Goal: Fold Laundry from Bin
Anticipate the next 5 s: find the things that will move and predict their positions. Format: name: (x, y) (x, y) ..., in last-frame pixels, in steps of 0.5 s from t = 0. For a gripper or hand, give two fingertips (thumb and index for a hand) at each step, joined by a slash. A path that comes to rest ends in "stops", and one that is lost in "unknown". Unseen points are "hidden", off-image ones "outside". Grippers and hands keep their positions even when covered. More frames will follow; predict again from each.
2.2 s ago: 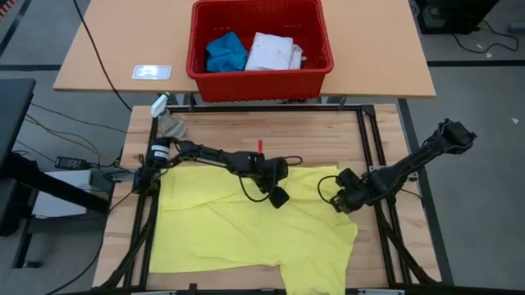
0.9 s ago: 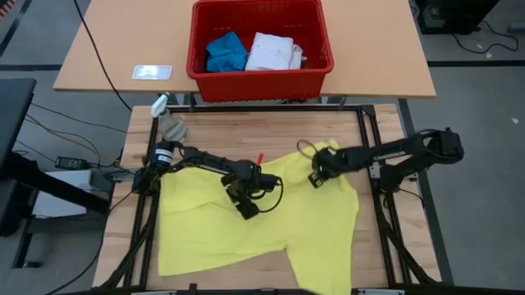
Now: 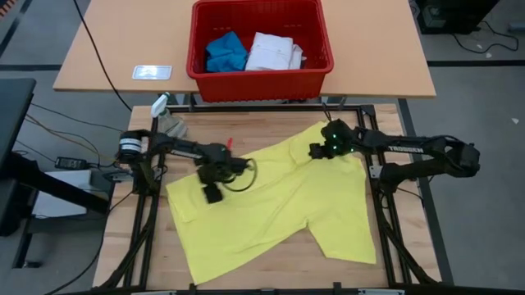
yellow t-shirt: (274, 206) (275, 207) (277, 209) (279, 211) (281, 213) (283, 216) (281, 221) (280, 225) (274, 223) (264, 219) (262, 216)
robot's left gripper: (201, 184)/(204, 192) (174, 210)/(178, 217) (206, 228)/(210, 234) (208, 261)/(215, 264) (195, 276)/(202, 280) (206, 243)/(210, 249) (190, 272)/(192, 278) (198, 250)/(201, 256) (221, 211)/(225, 215) (227, 181)/(231, 184) (235, 172)/(237, 176)
robot's right gripper: (308, 156)/(313, 155) (299, 185)/(303, 186) (299, 189)/(304, 188) (305, 209)/(308, 206) (301, 222)/(304, 220) (294, 207)/(299, 206) (295, 230)/(300, 227) (290, 175)/(294, 173) (282, 166)/(286, 163) (251, 160)/(254, 157) (253, 157)/(257, 155)

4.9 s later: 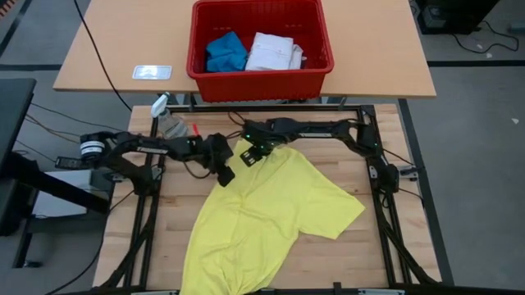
yellow t-shirt: (262, 216) (261, 213) (249, 198) (252, 193) (258, 190) (264, 187) (271, 191) (273, 194) (275, 196) (280, 199) (283, 201)
robot's left gripper: (232, 174)/(235, 177) (224, 164)/(228, 168) (210, 153)/(215, 156) (214, 165)/(218, 168) (221, 190)/(223, 195) (212, 197)/(214, 203) (222, 213)/(226, 218) (238, 229)/(242, 232) (237, 224)/(241, 227) (238, 224)/(242, 227) (244, 208)/(247, 211)
robot's right gripper: (254, 158)/(257, 156) (281, 168)/(284, 165) (293, 190)/(297, 187) (313, 150)/(316, 147) (289, 174)/(293, 173) (268, 223)/(271, 221) (307, 220)/(310, 216) (301, 219)/(304, 215) (311, 245)/(313, 241) (332, 250)/(335, 246) (328, 245)/(330, 241)

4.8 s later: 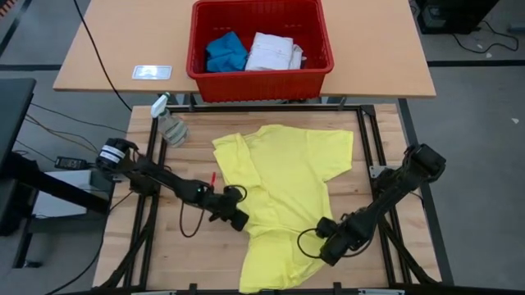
yellow t-shirt: (283, 201) (284, 201) (284, 201) (281, 199) (261, 190) (262, 188) (267, 188) (271, 189) (275, 192) (278, 194) (281, 205)
human hand: outside outside outside (453, 126)/(457, 133) (433, 26)/(436, 34) outside outside outside outside outside outside
robot's left gripper: (243, 218)/(247, 221) (242, 186)/(245, 190) (222, 158)/(225, 162) (213, 162)/(217, 165) (185, 168)/(190, 172) (190, 172)/(195, 175) (196, 170)/(201, 174) (199, 171)/(204, 175) (201, 175)/(206, 178) (202, 178)/(206, 182) (184, 200)/(189, 205)
robot's right gripper: (331, 245)/(333, 241) (306, 237)/(309, 235) (287, 222)/(290, 221) (308, 231)/(311, 229) (302, 236)/(305, 233) (330, 219)/(333, 217) (325, 213)/(327, 211) (351, 251)/(352, 249) (367, 232)/(369, 231) (307, 248)/(308, 247) (342, 280)/(342, 280)

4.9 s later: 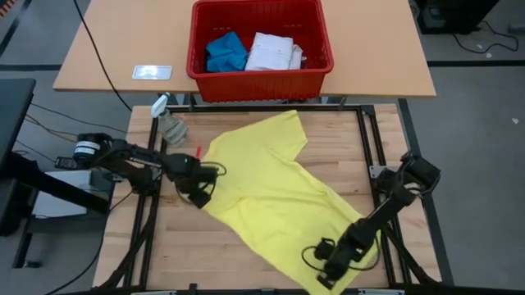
yellow t-shirt: (281, 204) (281, 208) (280, 209) (278, 210) (271, 210) (266, 210) stops
robot's left gripper: (189, 194)/(193, 199) (175, 228)/(180, 233) (215, 178)/(219, 183) (213, 161)/(217, 164) (193, 175)/(196, 177) (189, 188)/(192, 190) (209, 156)/(215, 160) (218, 137)/(225, 142) (224, 125)/(231, 131) (227, 129)/(227, 130) (217, 126)/(217, 126)
robot's right gripper: (333, 280)/(333, 279) (346, 282)/(346, 282) (304, 219)/(305, 218) (306, 198)/(306, 198) (312, 183)/(312, 183) (295, 173)/(295, 173) (288, 169)/(292, 167) (285, 173)/(291, 170) (299, 185)/(306, 184) (342, 193)/(349, 188) (353, 193)/(358, 186)

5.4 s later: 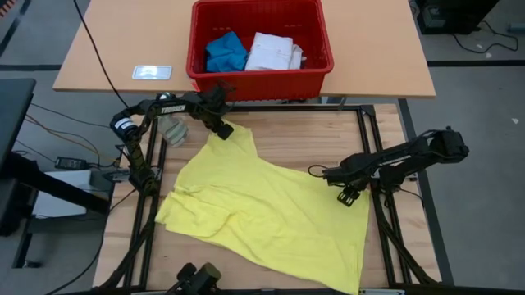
yellow t-shirt: (264, 210) (262, 203) (260, 197) (262, 203) (262, 213) (261, 219) (262, 220) (262, 220) (261, 219) stops
robot's left gripper: (220, 130)/(220, 130) (223, 129)/(223, 129) (217, 117)/(217, 117) (191, 138)/(191, 138) (179, 164)/(179, 164) (179, 191)/(179, 191) (177, 198)/(177, 200) (183, 194)/(186, 201) (200, 191)/(205, 196) (196, 186)/(201, 190) (205, 181)/(210, 186)
robot's right gripper: (355, 194)/(360, 188) (357, 188)/(357, 188) (356, 168)/(356, 168) (356, 188)/(356, 188) (354, 217)/(354, 217) (350, 237)/(350, 237) (354, 243)/(355, 241) (355, 245)/(359, 237) (354, 218)/(358, 214) (352, 194)/(354, 193) (341, 201)/(342, 200)

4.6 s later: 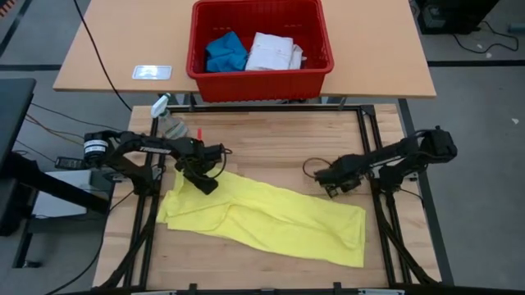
yellow t-shirt: (258, 216) (258, 216) (263, 213) (267, 197) stops
robot's left gripper: (197, 185)/(202, 189) (205, 182)/(210, 186) (211, 181)/(216, 185) (204, 175)/(209, 180) (204, 170)/(208, 175) (212, 178)/(213, 185) (217, 182)/(218, 187) (220, 184)/(220, 184) (219, 183)/(220, 183) (222, 182)/(222, 184) (201, 185)/(205, 193)
robot's right gripper: (350, 187)/(351, 186) (342, 207)/(342, 207) (347, 206)/(347, 206) (339, 168)/(339, 168) (291, 156)/(293, 155) (259, 172)/(262, 168) (248, 172)/(251, 167) (243, 179)/(246, 174) (228, 188)/(230, 179) (224, 185)/(226, 179) (227, 193)/(227, 188)

